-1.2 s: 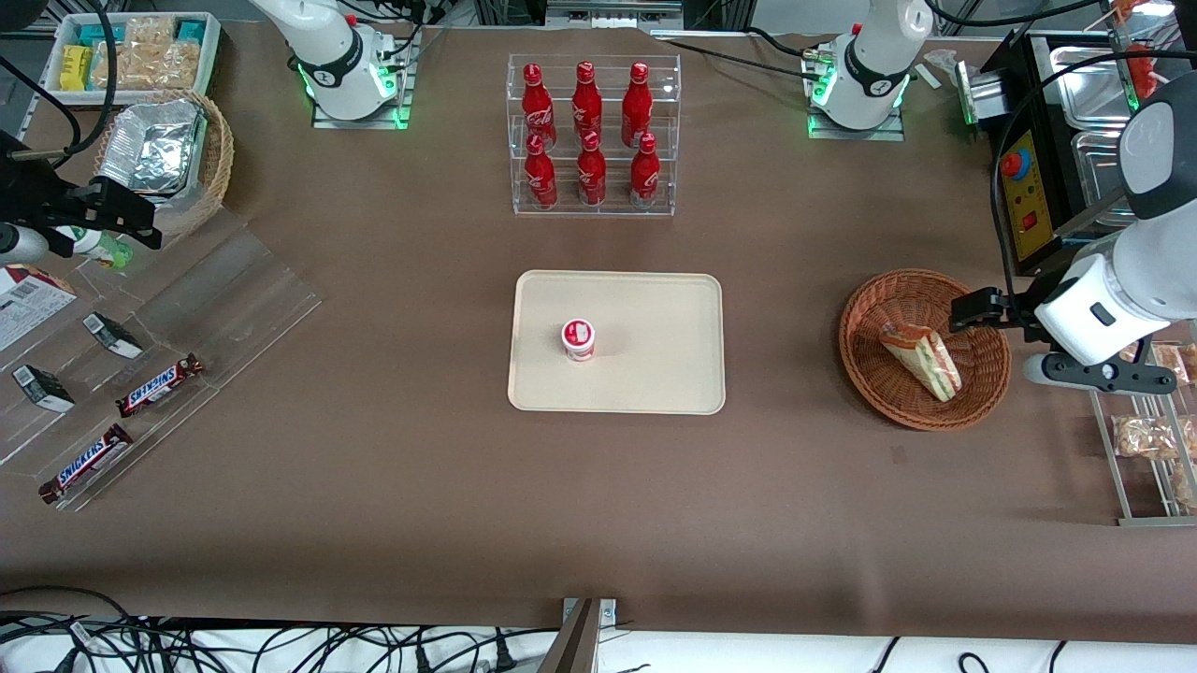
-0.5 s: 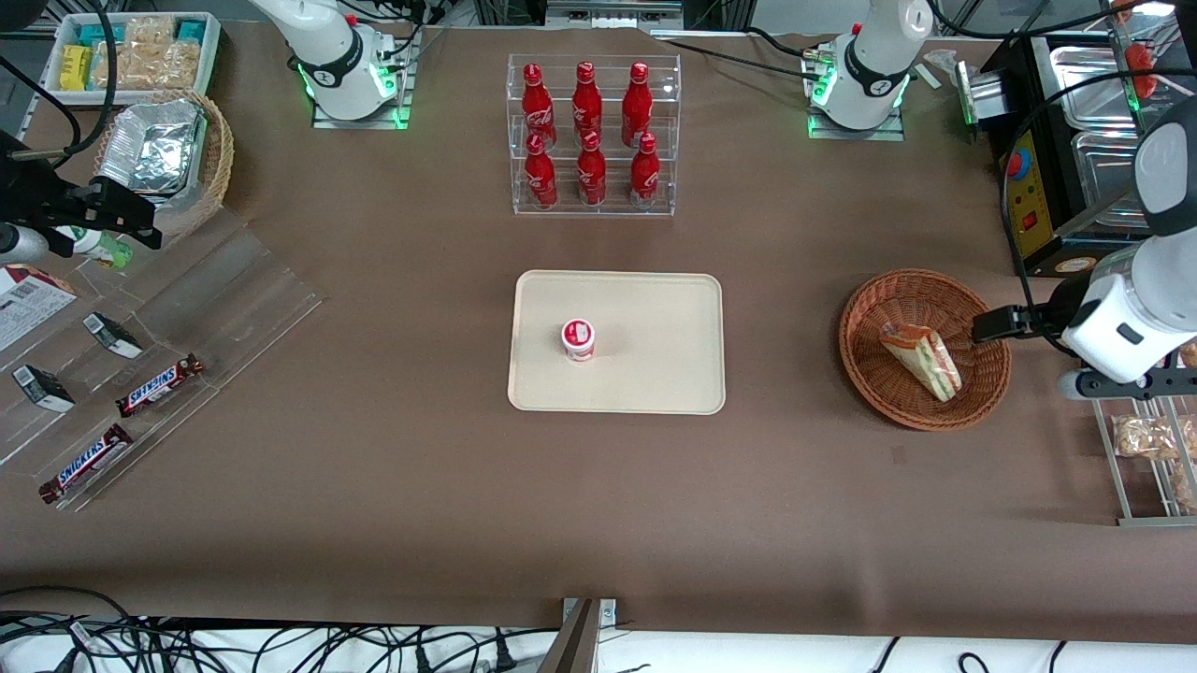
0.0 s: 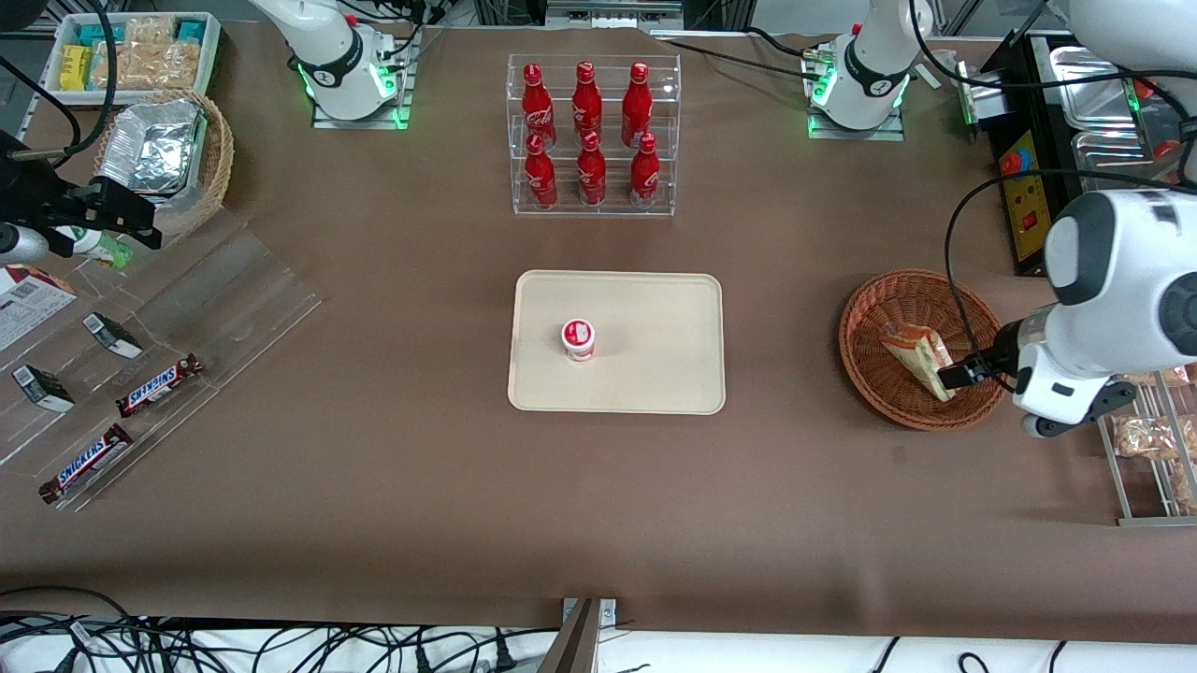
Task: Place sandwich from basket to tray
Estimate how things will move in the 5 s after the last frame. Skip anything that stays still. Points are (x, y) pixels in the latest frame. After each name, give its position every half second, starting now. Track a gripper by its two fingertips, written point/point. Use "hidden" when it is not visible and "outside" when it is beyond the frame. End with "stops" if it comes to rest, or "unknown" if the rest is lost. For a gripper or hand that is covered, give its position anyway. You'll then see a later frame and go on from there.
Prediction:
wrapped triangular sandwich: (924, 361) (924, 361) (924, 361) (924, 361) (924, 361) (924, 361) (924, 366) (885, 346) (788, 337) (702, 328) (665, 334)
gripper: (944, 375)/(997, 350) (921, 374)/(964, 342) (919, 364)/(959, 330) (899, 358)/(940, 326) (904, 358)/(943, 326) (914, 356)/(935, 337) (922, 357)/(932, 347) (895, 331)/(911, 323) (783, 305)/(800, 301) (686, 293)/(702, 292) (654, 307)/(668, 305)

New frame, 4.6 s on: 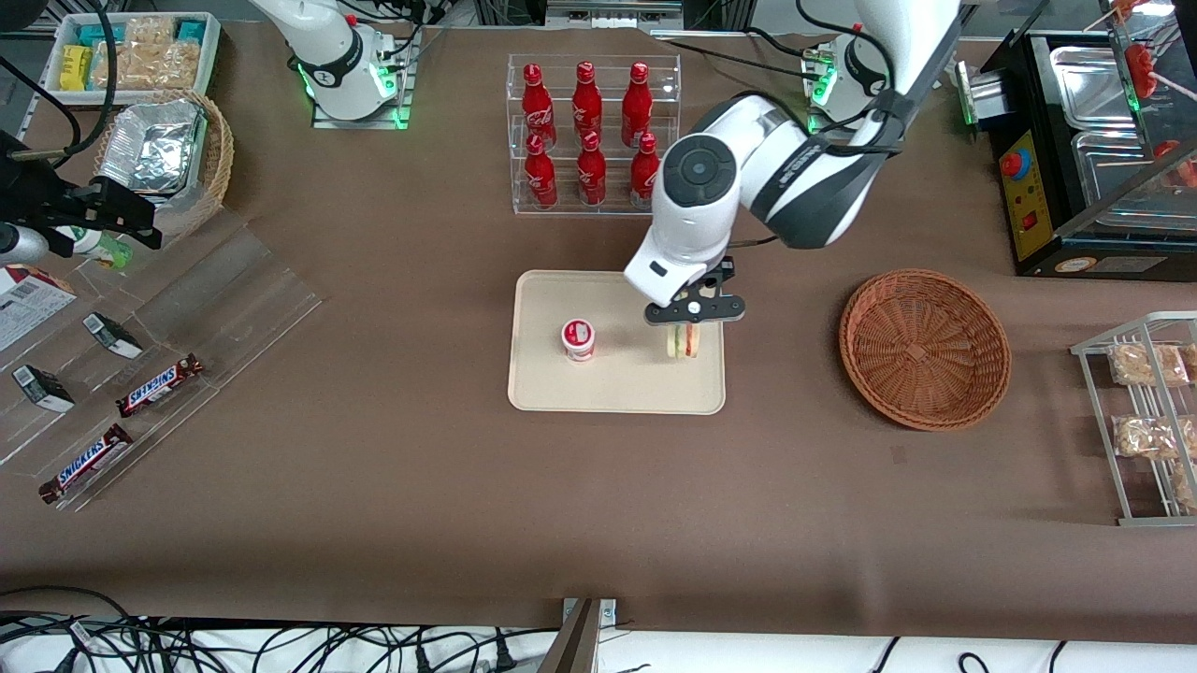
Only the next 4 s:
wrapped triangular sandwich: (683, 325) (660, 337) stops
gripper: (674, 293)/(690, 292) (650, 312)/(664, 311) (649, 321)/(663, 320) (649, 323)/(663, 322) (642, 327)/(673, 324) (632, 329)/(685, 320) (710, 325)/(772, 310) (875, 349)/(945, 345) (982, 359)/(1052, 364)

